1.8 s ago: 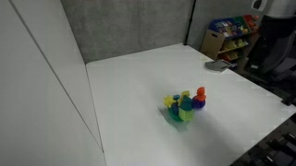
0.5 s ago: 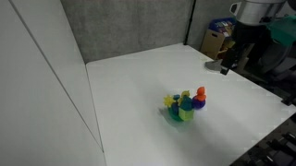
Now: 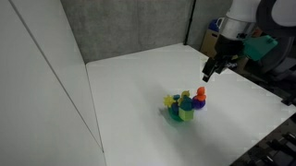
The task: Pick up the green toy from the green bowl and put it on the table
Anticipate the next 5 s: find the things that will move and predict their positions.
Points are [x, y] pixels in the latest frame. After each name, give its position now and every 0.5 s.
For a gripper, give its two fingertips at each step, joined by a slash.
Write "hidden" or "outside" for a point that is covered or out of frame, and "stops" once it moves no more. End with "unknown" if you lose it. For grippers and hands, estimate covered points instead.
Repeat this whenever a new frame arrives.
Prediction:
dark teal toy: [186, 104] [186, 104] [186, 104] [186, 104] [186, 104] [185, 103] [183, 97] [183, 88] [190, 73] [203, 64] [219, 64]
gripper: [218, 73]/[206, 81] [211, 85]/[198, 92] [206, 92]/[192, 98] [201, 96]/[188, 102] [197, 97]/[185, 104] [192, 100]/[187, 102] [189, 97]/[187, 98] [188, 86]/[187, 87] [195, 70]/[193, 70] [208, 58]/[206, 59] [224, 56]/[222, 56]

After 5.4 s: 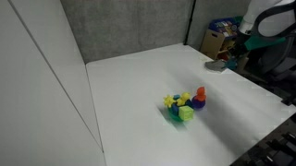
dark teal toy: [231, 63] [237, 76] [234, 87] [231, 92] [229, 96] [229, 100] [228, 103] stops
gripper: [236, 60]/[234, 60] [243, 73]/[241, 74] [238, 84]/[236, 85] [232, 88]/[230, 88] [232, 93]/[230, 94] [234, 95]/[228, 97] [233, 89]/[219, 93] [233, 80]/[219, 85] [231, 74]/[218, 79] [237, 70]/[224, 76] [256, 54]/[242, 59]

